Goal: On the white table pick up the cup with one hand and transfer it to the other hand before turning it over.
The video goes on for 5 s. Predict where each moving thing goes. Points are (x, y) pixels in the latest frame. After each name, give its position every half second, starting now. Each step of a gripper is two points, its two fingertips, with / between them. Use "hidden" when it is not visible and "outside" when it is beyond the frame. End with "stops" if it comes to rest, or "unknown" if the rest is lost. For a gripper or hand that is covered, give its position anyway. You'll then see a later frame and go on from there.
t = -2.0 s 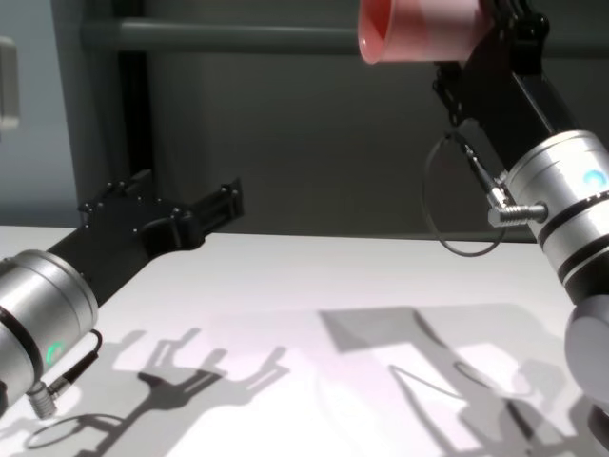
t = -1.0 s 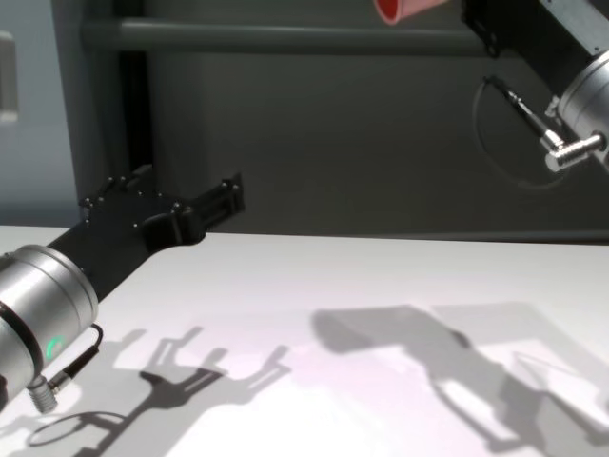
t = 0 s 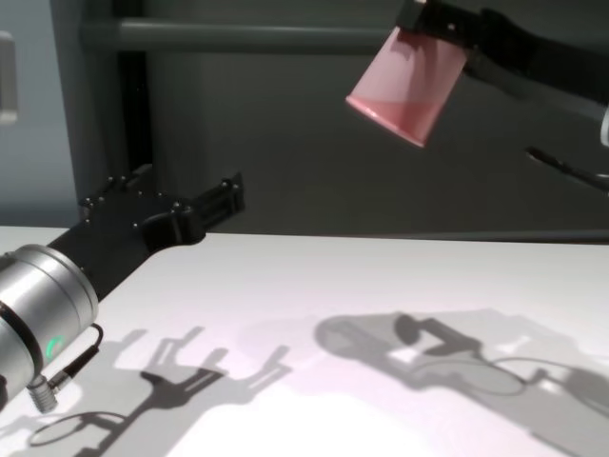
pink plastic cup: (412, 76) (381, 150) (366, 220) (367, 258) (366, 270) (365, 277) (366, 285) (368, 293) (368, 297) stops
robot's right gripper: (396, 8)/(429, 41) (355, 103)/(393, 117) (335, 178)/(373, 182) (334, 217)/(371, 214) (331, 233)/(366, 225) (330, 243)/(364, 230) (333, 259)/(366, 244) (336, 263)/(369, 249) stops

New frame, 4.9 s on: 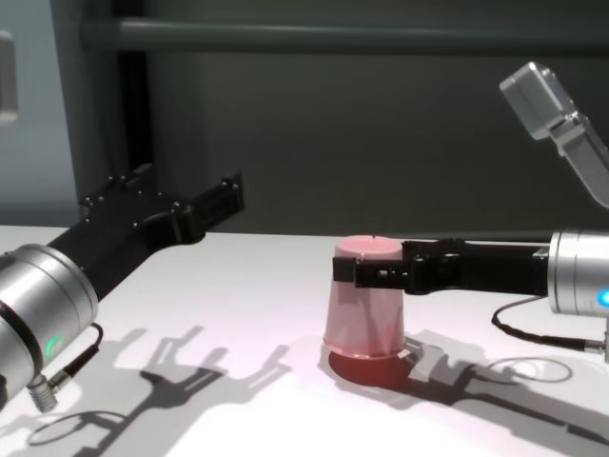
pink plastic cup: (365, 298) (364, 306) (362, 314) (361, 320) stops
robot's right gripper: (334, 262)/(367, 250) (333, 262)/(367, 250) (330, 263)/(370, 248) (324, 241)/(369, 226) (340, 180)/(391, 172) (401, 147)/(458, 147) (429, 140)/(488, 144) (441, 161)/(505, 157) (444, 194)/(513, 176) (465, 214)/(537, 197) (488, 222)/(563, 208)

